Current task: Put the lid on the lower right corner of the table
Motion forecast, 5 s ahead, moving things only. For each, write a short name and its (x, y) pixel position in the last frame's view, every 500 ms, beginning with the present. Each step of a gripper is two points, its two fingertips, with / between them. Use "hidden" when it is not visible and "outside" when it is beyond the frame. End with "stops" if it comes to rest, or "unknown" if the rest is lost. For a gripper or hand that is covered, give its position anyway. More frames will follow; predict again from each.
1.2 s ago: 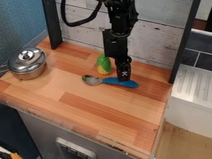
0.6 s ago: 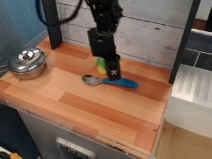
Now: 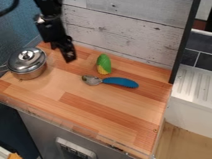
silver metal lid: (27, 59) (27, 59) (27, 59) (27, 59) (26, 59) (29, 60) (43, 62) (76, 69) (109, 92) (121, 112) (125, 119)
black robot gripper: (71, 61)/(70, 54) (39, 57)/(42, 50) (34, 59)/(36, 52) (29, 62)/(31, 55) (27, 62)/(28, 58) (31, 64)/(32, 59) (44, 67)/(46, 62) (76, 75)/(78, 70) (108, 98)/(110, 93) (119, 118)/(122, 113) (122, 127)/(126, 118)

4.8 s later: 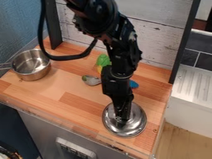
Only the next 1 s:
black robot gripper: (122, 124)/(125, 119) (122, 129)/(127, 117) (119, 121)/(126, 110)

